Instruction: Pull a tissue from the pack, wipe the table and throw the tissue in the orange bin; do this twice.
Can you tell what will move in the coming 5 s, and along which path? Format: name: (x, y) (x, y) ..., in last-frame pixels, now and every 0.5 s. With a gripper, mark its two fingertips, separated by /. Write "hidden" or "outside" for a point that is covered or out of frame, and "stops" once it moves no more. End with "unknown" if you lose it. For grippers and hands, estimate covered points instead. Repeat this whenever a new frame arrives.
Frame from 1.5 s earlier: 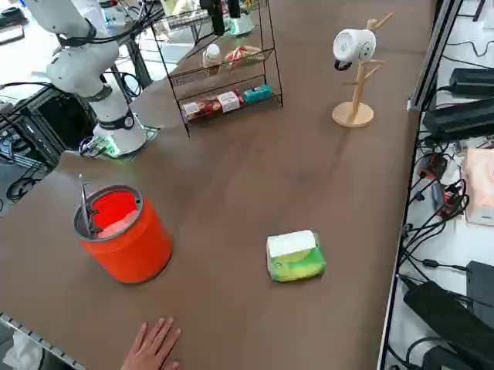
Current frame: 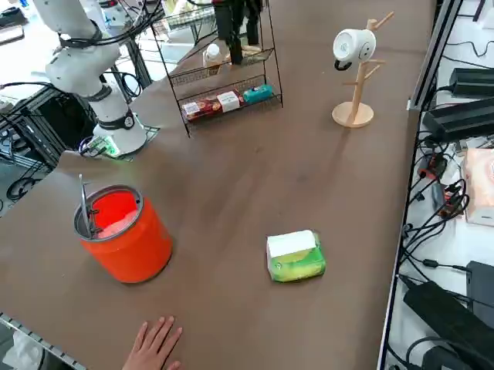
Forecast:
gripper: (238, 64)/(254, 46) (270, 148)/(278, 121) (296, 201)/(296, 169) (307, 239)/(305, 205) (305, 256)/(302, 222) (306, 256)/(304, 224) (308, 259)/(307, 229) (312, 255)/(311, 228) (312, 255)/(311, 230) (312, 252)/(311, 234) (312, 251)/(311, 236)

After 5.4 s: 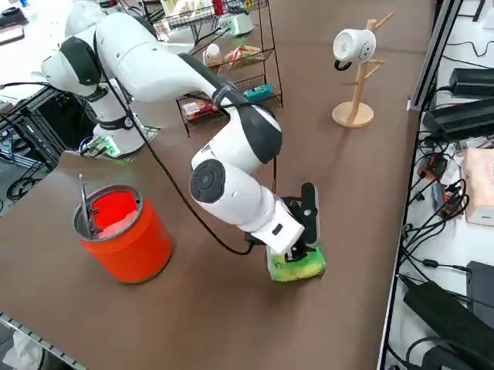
white tissue: (291, 243) (290, 238) (289, 233) (289, 227) (285, 203) (280, 179) (277, 153) (275, 126) (275, 107) (274, 96) (267, 104)
gripper: (312, 246)/(312, 241) (314, 240)/(314, 240) (317, 230)/(317, 229) (308, 211)/(308, 210) (296, 176)/(296, 175) (292, 132)/(292, 131) (290, 105)/(290, 104) (286, 83)/(286, 82) (286, 64)/(287, 64) (286, 52)/(286, 52) (278, 74)/(278, 74)

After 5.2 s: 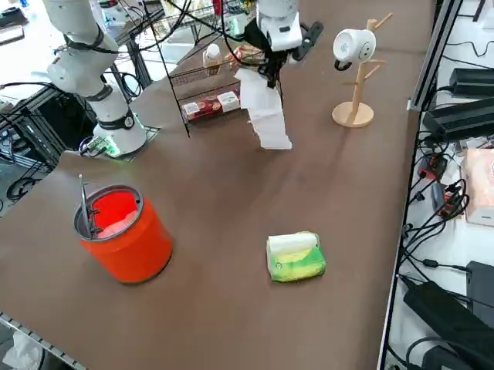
white tissue: (263, 108) (263, 121) (262, 133) (262, 143) (263, 146) (263, 148) (263, 150) stops
gripper: (273, 84)/(273, 84) (271, 97)/(271, 97) (268, 113)/(269, 113) (275, 128)/(275, 127) (277, 132)/(278, 132) (278, 138)/(279, 137) (280, 142)/(281, 141) (278, 144)/(281, 139) (278, 149)/(283, 141) (278, 151)/(285, 139) (277, 152)/(286, 136)

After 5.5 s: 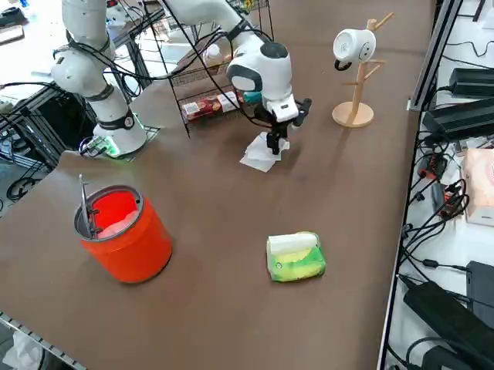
white tissue: (263, 152) (263, 151) (263, 151) (263, 150) (256, 154) (248, 157) (245, 154) (246, 143) (252, 140) (250, 139) (222, 144)
gripper: (276, 154)/(285, 138) (276, 154)/(284, 139) (278, 153)/(282, 145) (280, 148)/(281, 147) (273, 152)/(274, 151) (260, 160)/(260, 159) (250, 161)/(250, 160) (250, 149)/(251, 149) (264, 143)/(265, 142) (259, 140)/(259, 139) (232, 136)/(233, 135)

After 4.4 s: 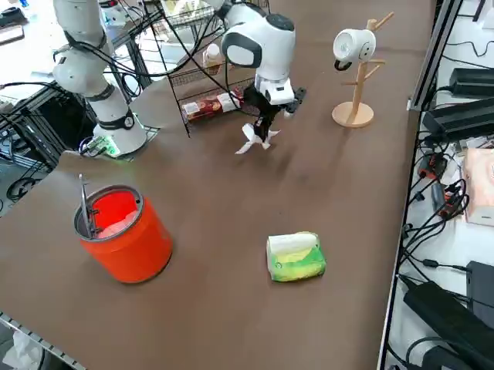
white tissue: (256, 138) (229, 143) (202, 148) (171, 158) (140, 169) (108, 181) (101, 203) (105, 214) (109, 226) (111, 231) (111, 231)
gripper: (263, 140)/(263, 140) (239, 136)/(239, 136) (212, 145)/(212, 144) (176, 165)/(176, 164) (142, 173)/(142, 172) (121, 183)/(121, 181) (115, 200)/(115, 199) (126, 207)/(126, 205) (126, 215)/(127, 200) (143, 215)/(144, 185) (226, 214)/(221, 185)

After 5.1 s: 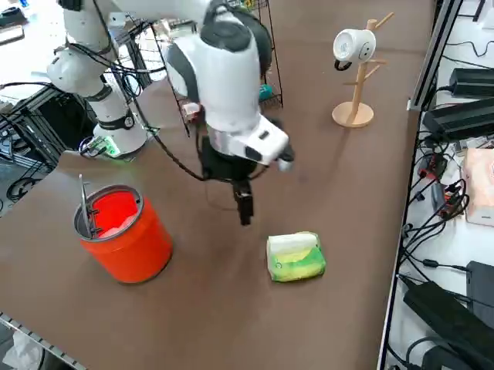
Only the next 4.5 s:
white tissue: (293, 243) (293, 243) (293, 243) (291, 243) (290, 243) (289, 243) (286, 212) (283, 181) (276, 146) (271, 128)
white tissue: hidden hidden hidden hidden hidden hidden hidden (293, 227) (294, 238) (295, 248)
gripper: (244, 222)/(239, 195) (288, 247)/(281, 223) (296, 254)/(289, 232) (293, 254)/(289, 240) (292, 245)/(292, 244) (287, 237)/(287, 237) (288, 212)/(287, 211) (284, 176)/(284, 176) (276, 112)/(276, 111) (269, 103)/(269, 103)

